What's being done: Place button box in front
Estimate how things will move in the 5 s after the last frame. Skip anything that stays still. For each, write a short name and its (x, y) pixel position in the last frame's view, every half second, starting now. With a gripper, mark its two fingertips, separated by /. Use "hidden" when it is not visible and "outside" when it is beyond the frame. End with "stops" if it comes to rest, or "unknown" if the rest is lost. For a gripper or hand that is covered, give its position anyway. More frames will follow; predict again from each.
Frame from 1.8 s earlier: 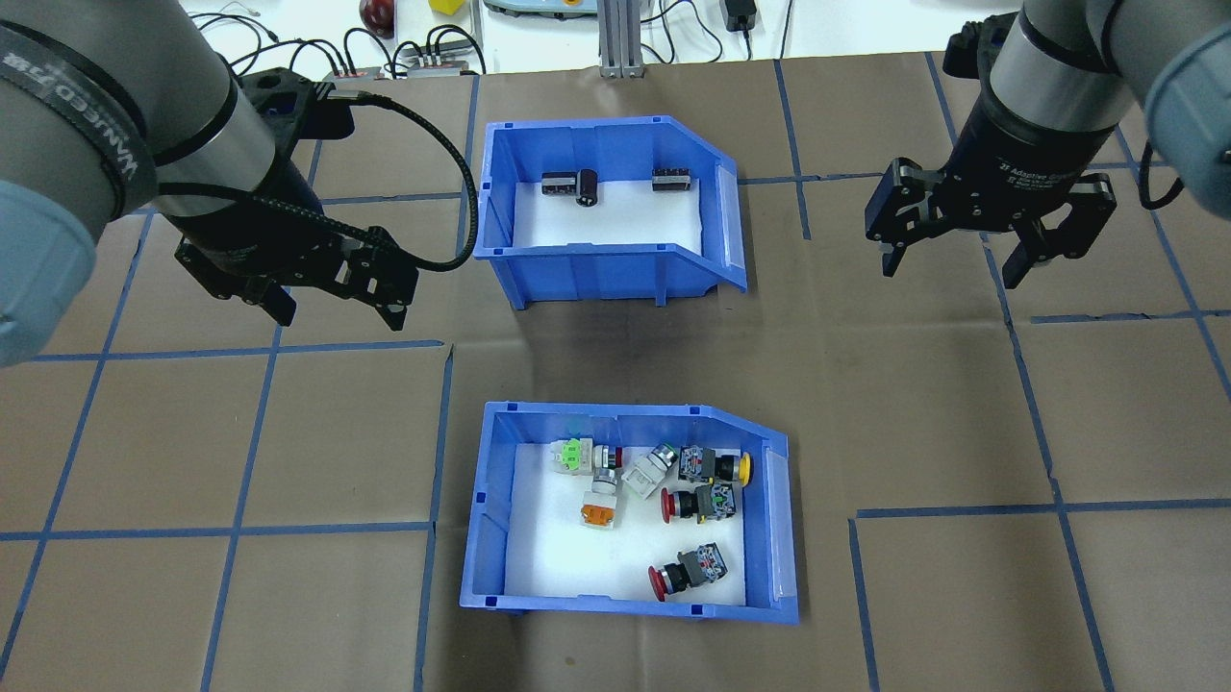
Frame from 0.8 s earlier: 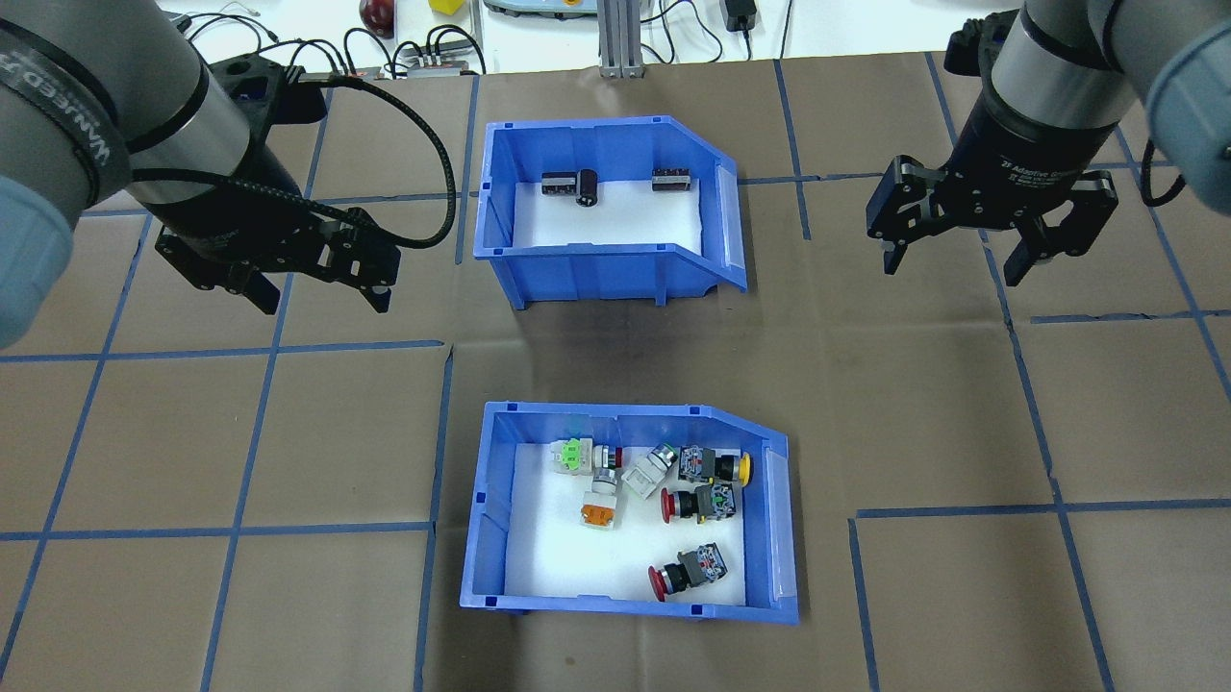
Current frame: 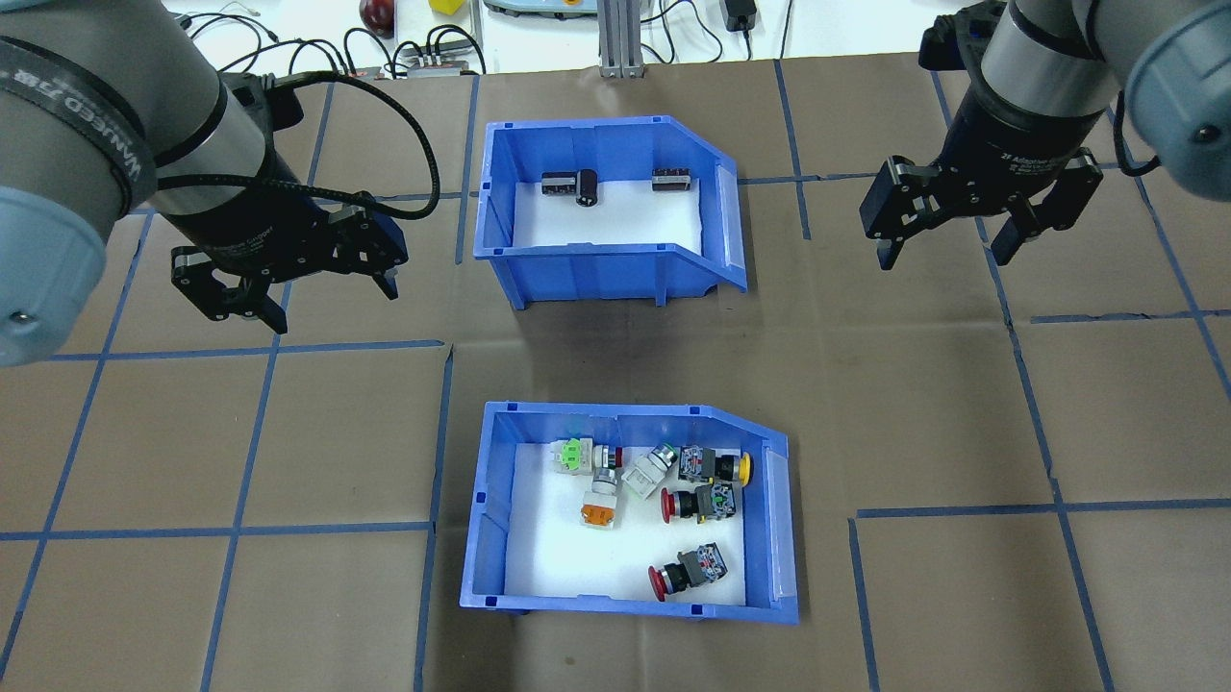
blue bin with push buttons: (629, 511) (629, 511) (629, 511) (629, 511) (629, 511) (629, 511) (629, 511) (629, 511) (636, 501) (632, 472) (577, 366)
blue bin with black capacitors: (610, 210) (610, 210) (610, 210) (610, 210) (610, 210) (610, 210) (610, 210) (610, 210) (675, 167) (772, 117) (937, 105)
robot's left gripper: (289, 323)/(390, 293) (314, 393)/(401, 331) (405, 509)/(464, 424) (528, 621)/(559, 524) (572, 665)/(593, 565) (578, 673)/(596, 578) (579, 674)/(594, 591) (602, 638)/(604, 619) (632, 633)/(632, 633) (630, 579)/(630, 579) (561, 455)/(561, 455)
robot's right gripper: (888, 261)/(995, 257) (874, 211)/(964, 185) (817, 173)/(867, 118) (701, 181)/(724, 117) (591, 234)/(603, 172) (570, 271)/(580, 212) (570, 280)/(574, 257) (579, 271)/(579, 267) (618, 229)/(618, 226) (752, 154)/(751, 151) (935, 148)/(935, 144)

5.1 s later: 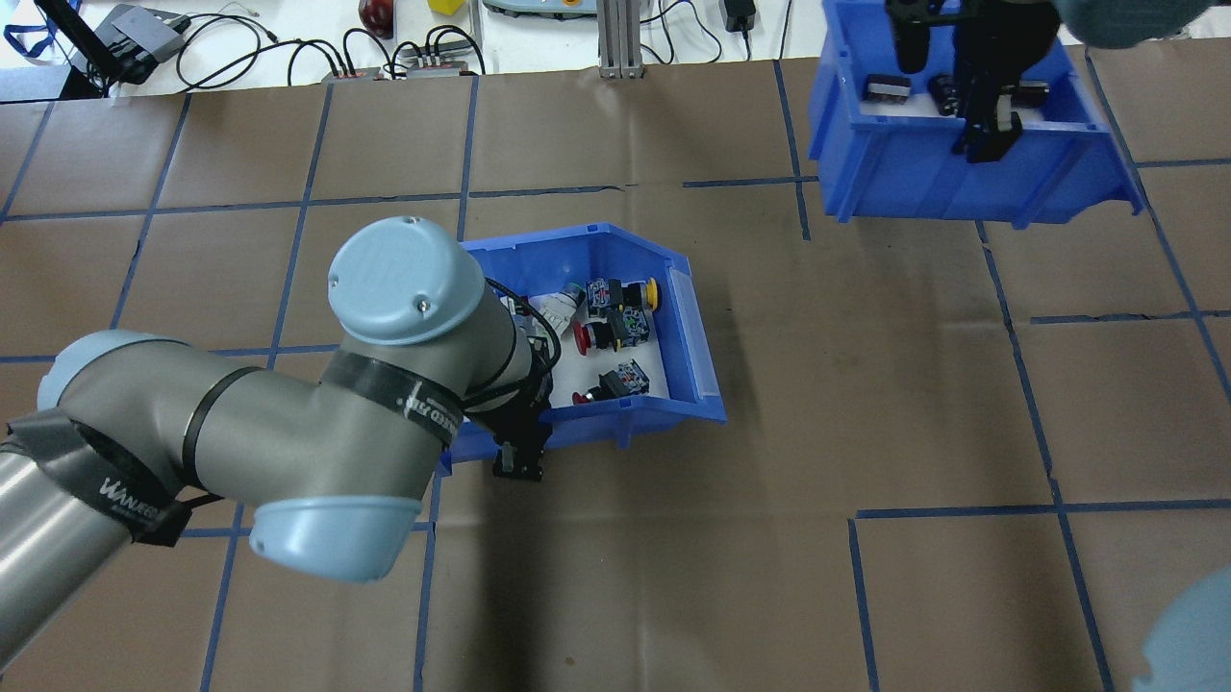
blue bin with push buttons: (566, 344) (615, 244) (655, 216) (665, 205) stops
blue bin with black capacitors: (967, 108) (1020, 176) (1021, 208) (1013, 225) (1013, 234) (1011, 265) (1003, 325) (975, 379) (920, 400) (819, 418) (750, 427)
robot's left gripper: (550, 431)/(550, 431) (597, 313)/(597, 313) (651, 277)/(651, 276) (660, 269)/(660, 268) (658, 271)/(661, 252) (652, 282)/(661, 233) (642, 270)/(653, 215) (563, 243)/(603, 193) (380, 245)/(477, 208) (231, 226)/(348, 220) (202, 259)/(322, 252)
robot's right gripper: (963, 158)/(962, 154) (1035, 229)/(1034, 224) (1029, 271)/(1028, 267) (1026, 283)/(1025, 279) (1035, 291)/(1033, 287) (1039, 311)/(1037, 307) (1028, 393)/(1026, 388) (993, 473)/(992, 467) (914, 491)/(913, 485) (790, 508)/(790, 501) (713, 524)/(712, 511)

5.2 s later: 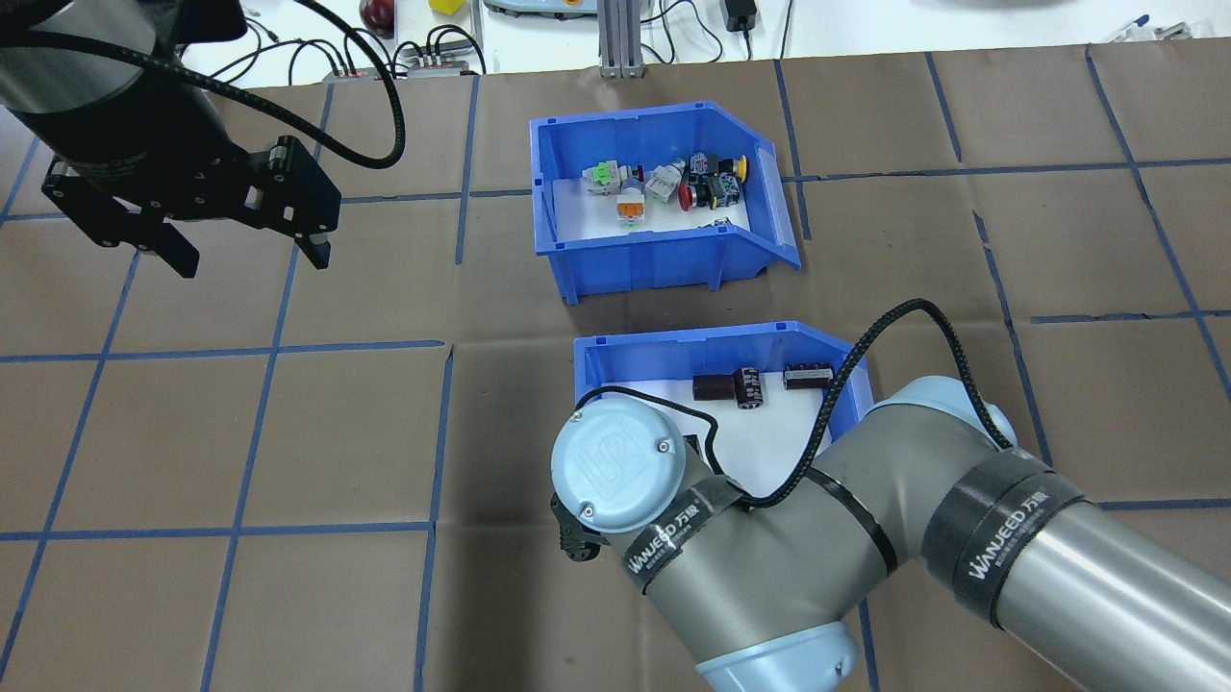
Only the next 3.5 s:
robot's left gripper: (199, 266)/(320, 259) (217, 271)/(333, 265) (234, 255)/(343, 259) stops
robot's right gripper: (706, 556)/(701, 480) (700, 559)/(695, 470) (718, 537)/(717, 444) (810, 475)/(828, 377) (872, 372)/(939, 299) (869, 282)/(971, 260) (870, 250)/(974, 248) (862, 245)/(965, 248)

